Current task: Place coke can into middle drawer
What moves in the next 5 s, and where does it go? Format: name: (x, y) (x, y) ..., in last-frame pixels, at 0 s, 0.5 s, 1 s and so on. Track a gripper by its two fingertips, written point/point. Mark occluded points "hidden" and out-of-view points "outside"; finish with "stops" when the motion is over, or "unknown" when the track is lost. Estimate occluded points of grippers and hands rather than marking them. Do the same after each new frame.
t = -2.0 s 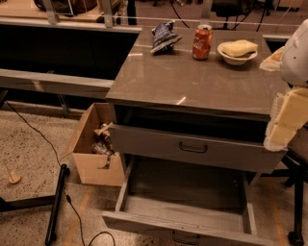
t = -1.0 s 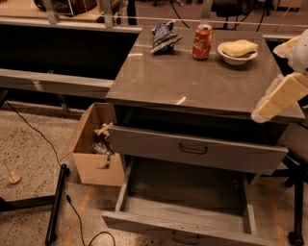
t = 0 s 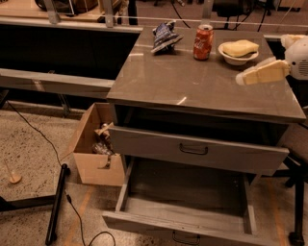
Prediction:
red coke can: (203, 42) (203, 42) (203, 42) (203, 42) (203, 42) (203, 42) (203, 42) (203, 42) (204, 42) (210, 40) (228, 34)
robot gripper: (239, 79)/(283, 38) (236, 74)/(282, 35) (231, 72)/(279, 33) (214, 59)/(260, 25) (202, 49)/(246, 20) (193, 44)/(236, 23) (185, 40)/(224, 27) (189, 39)/(219, 29) (194, 38)/(213, 30) (202, 36)/(216, 28) (218, 31)/(234, 21)

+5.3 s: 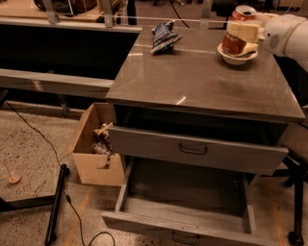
red coke can: (239, 30) (242, 64) (244, 78) (244, 88) (239, 116) (229, 143) (225, 153) (211, 165) (197, 172) (190, 184) (185, 190)
robot gripper: (230, 27)/(246, 17) (234, 60)/(251, 50) (236, 74)/(254, 63) (235, 85)/(253, 73) (228, 114)/(248, 100) (218, 143)/(238, 127) (214, 153)/(233, 136) (201, 167)/(219, 149) (189, 176)/(205, 158) (182, 189)/(194, 169) (178, 196)/(188, 176)

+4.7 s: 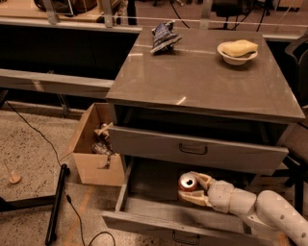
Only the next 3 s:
red coke can: (187, 187) (184, 191) (182, 193) (181, 194) (180, 195) (182, 200) (185, 205)
robot gripper: (180, 194)/(191, 173) (177, 197)/(187, 177) (176, 199)/(185, 180) (175, 200)/(184, 182) (175, 202)/(184, 184) (181, 204)/(198, 181) (187, 206)/(211, 178)

